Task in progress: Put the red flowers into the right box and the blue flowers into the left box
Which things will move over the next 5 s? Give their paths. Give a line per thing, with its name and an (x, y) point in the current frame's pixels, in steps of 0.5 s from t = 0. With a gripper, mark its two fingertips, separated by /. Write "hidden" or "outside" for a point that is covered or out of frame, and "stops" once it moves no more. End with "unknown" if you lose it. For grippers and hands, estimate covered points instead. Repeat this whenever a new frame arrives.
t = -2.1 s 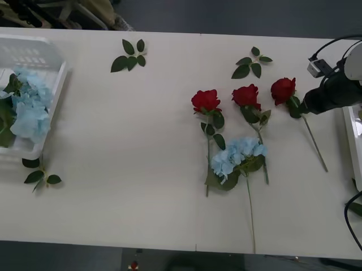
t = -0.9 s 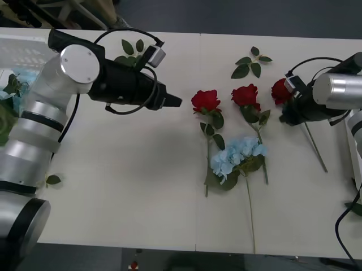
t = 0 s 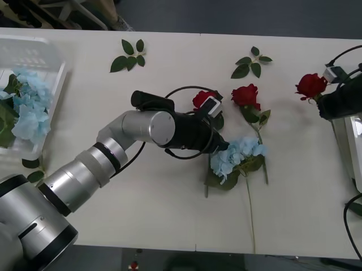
red rose: (209, 131) (209, 132) (209, 133) (210, 129) (202, 110) (198, 79) (243, 75) (261, 68) (265, 61) (262, 59) (262, 59)
robot's left gripper: (227, 144)/(208, 127) (226, 145)/(205, 132) (218, 141)/(209, 135) (213, 138)/(212, 138) (203, 106)/(203, 106) (175, 75)/(175, 75) (237, 100)/(237, 100) (262, 95)/(261, 95) (258, 91)/(258, 91) (256, 89)/(256, 89) (256, 89)/(256, 89)
robot's right gripper: (324, 114)/(324, 114) outside outside outside outside outside outside outside (361, 108)/outside (341, 140)/(336, 126) (308, 149)/(299, 134)

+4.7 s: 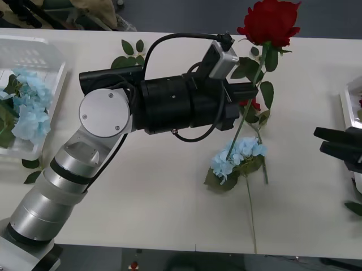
red rose: (262, 59) (262, 59) (262, 59) (262, 59) (262, 59) (262, 59) (261, 58) (260, 58) (259, 57) (279, 62) (308, 64)
robot's left gripper: (256, 89)/(256, 89) (256, 89)/(256, 89) (256, 89)/(256, 89) (256, 89)/(256, 89) (256, 89)/(256, 89) (256, 89)/(256, 89) (256, 89)/(256, 89) (258, 92)/(254, 85) (267, 108)/(246, 71) (267, 109)/(246, 72) (201, 110)/(185, 73)
robot's right gripper: (324, 144)/(318, 131) (292, 147)/(282, 132) (268, 142)/(259, 125) (245, 151)/(236, 134) (234, 156)/(226, 140) (222, 146)/(214, 130) (212, 141)/(210, 138) (211, 139)/(211, 139) (213, 134)/(213, 134) (239, 138)/(239, 138) (292, 133)/(292, 133)

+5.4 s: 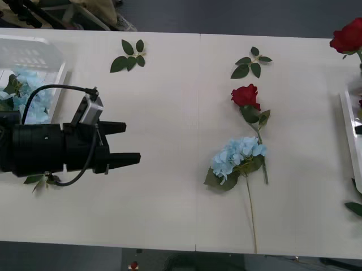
robot's left gripper: (137, 156)/(125, 129) (124, 160)/(109, 134) (142, 153)/(127, 123) (136, 156)/(122, 127) (141, 136)/(130, 113) stops
robot's right gripper: (361, 129)/(361, 129) outside outside outside outside outside (345, 127)/outside (307, 111)/(338, 111) (263, 105)/(291, 104) (245, 111)/(272, 108) (245, 116)/(271, 113)

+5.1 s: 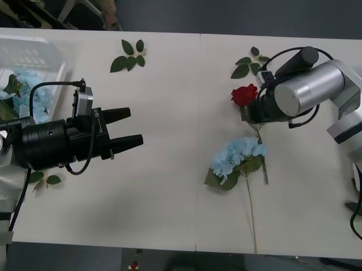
red rose: (252, 122) (252, 122) (252, 122) (251, 123) (250, 123) (253, 120) (292, 100) (329, 86) hidden hidden hidden
robot's right gripper: (245, 117)/(271, 114) (238, 120)/(263, 117) (237, 119)/(262, 117) (239, 121)/(255, 119) (248, 119)/(248, 119) (252, 115)/(252, 115) (284, 97)/(285, 97) (361, 79)/(361, 79) outside outside outside

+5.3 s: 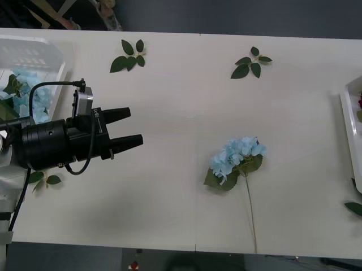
robot's right gripper: outside outside outside (361, 107)/outside (319, 142)/(355, 129) (271, 172)/(303, 159) (253, 178)/(284, 166) (238, 186)/(268, 176) (227, 183)/(256, 177) (226, 188)/(254, 180) (230, 191)/(257, 182)

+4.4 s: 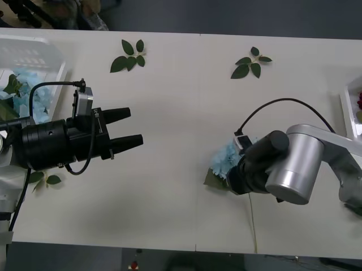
blue hydrangea: (238, 174) (238, 174) (238, 174) (238, 174) (235, 155) (234, 134) (239, 109) (234, 97) (222, 92) (222, 88) (222, 83)
robot's left gripper: (141, 137)/(131, 113) (141, 137)/(131, 113) (141, 137)/(131, 113) (141, 137)/(131, 113) (141, 137)/(131, 113) (141, 137)/(131, 113) (141, 137)/(131, 113) (137, 130)/(129, 106) (163, 146)/(155, 121) (185, 157)/(175, 138) (208, 139)/(197, 122)
robot's right gripper: (226, 185)/(254, 178) (231, 192)/(258, 183) (233, 191)/(258, 184) (243, 186)/(247, 185) (241, 179)/(242, 179) (242, 146)/(243, 146) (244, 127)/(244, 127) (238, 113)/(238, 113) (220, 109)/(220, 109) (218, 97)/(218, 97) (210, 105)/(210, 105)

